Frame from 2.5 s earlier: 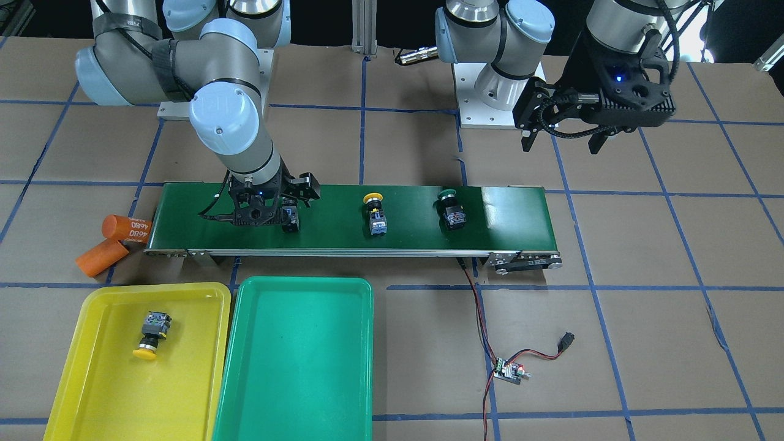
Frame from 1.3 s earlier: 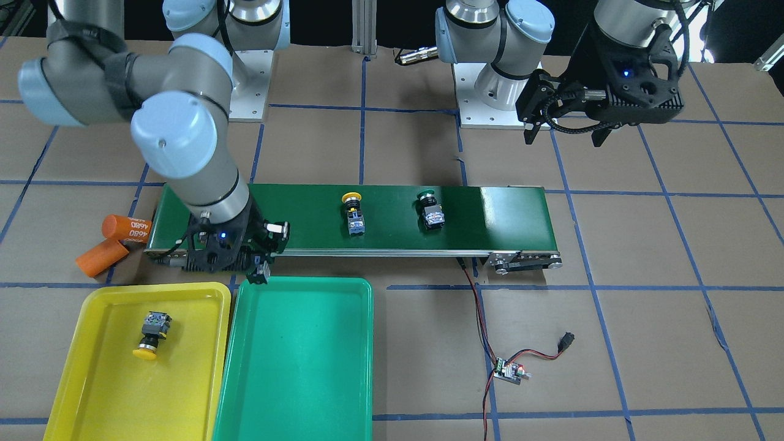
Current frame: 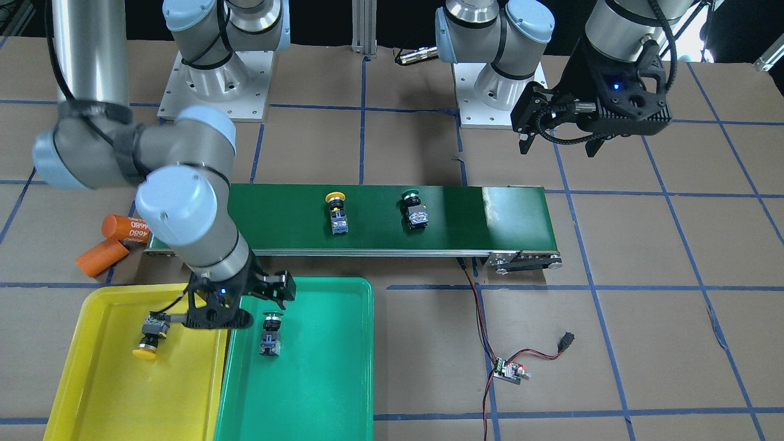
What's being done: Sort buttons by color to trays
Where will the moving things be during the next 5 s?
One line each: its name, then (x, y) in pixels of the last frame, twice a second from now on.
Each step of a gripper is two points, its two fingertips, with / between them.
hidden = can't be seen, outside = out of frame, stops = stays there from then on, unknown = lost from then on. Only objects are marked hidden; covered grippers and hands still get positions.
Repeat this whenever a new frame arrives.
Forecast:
yellow-capped push button: (337, 213) (327, 213) (318, 213) (309, 213) (302, 213) (294, 213) (285, 216) (275, 220) (256, 244) (224, 293) (193, 342)
green-capped push button: (414, 209) (405, 209) (396, 209) (387, 209) (379, 209) (371, 208) (364, 208) (356, 208) (348, 208) (339, 208) (331, 208)
robot's right gripper: (280, 278)/(228, 279) (269, 184)/(213, 184) (271, 168)/(219, 168) (278, 179)/(229, 179) (302, 196)/(255, 198) (308, 208)/(264, 210) (312, 209)/(270, 212) (297, 211)/(280, 212) (252, 236)/(234, 236) (187, 312)/(168, 311) (194, 333)/(148, 330)

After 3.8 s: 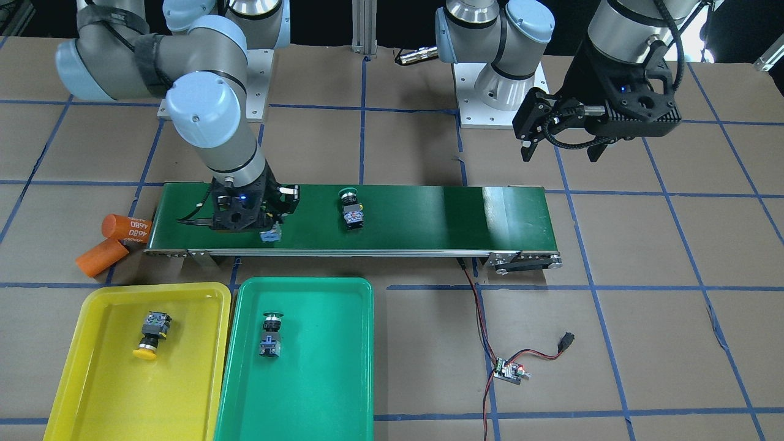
yellow-capped push button: (270, 222) (238, 271) (207, 320) (176, 369) stops
green-capped push button: (352, 208) (343, 208) (335, 208) (326, 208) (320, 208) (314, 207) (303, 208) (291, 208) (283, 209) (274, 219) hidden
robot's right gripper: (282, 219)/(266, 220) (205, 277)/(186, 276) (189, 335)/(160, 333) (193, 294)/(138, 291) (213, 200)/(161, 196) (262, 195)/(215, 194) (295, 216)/(249, 217) (307, 218)/(264, 218) (303, 216)/(266, 216) (285, 224)/(264, 223) (278, 285)/(254, 285)

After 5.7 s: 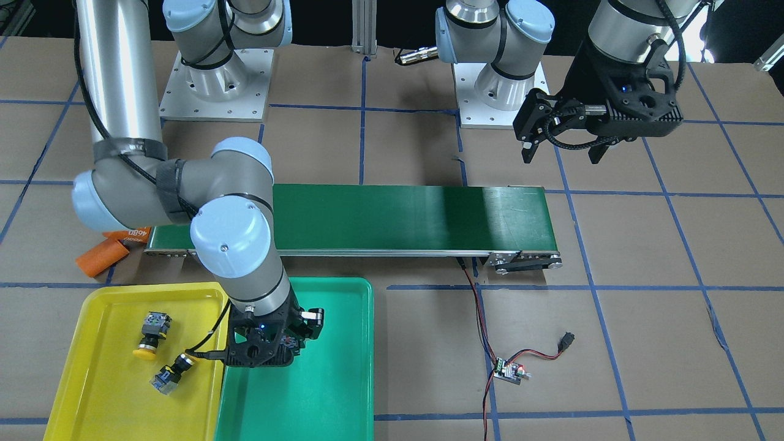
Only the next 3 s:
robot's right gripper: (309, 347)/(280, 347) (306, 309)/(254, 310) (267, 203)/(213, 199) (236, 123)/(181, 116) (224, 126)/(170, 117) (217, 127)/(162, 116) (211, 127)/(155, 116)

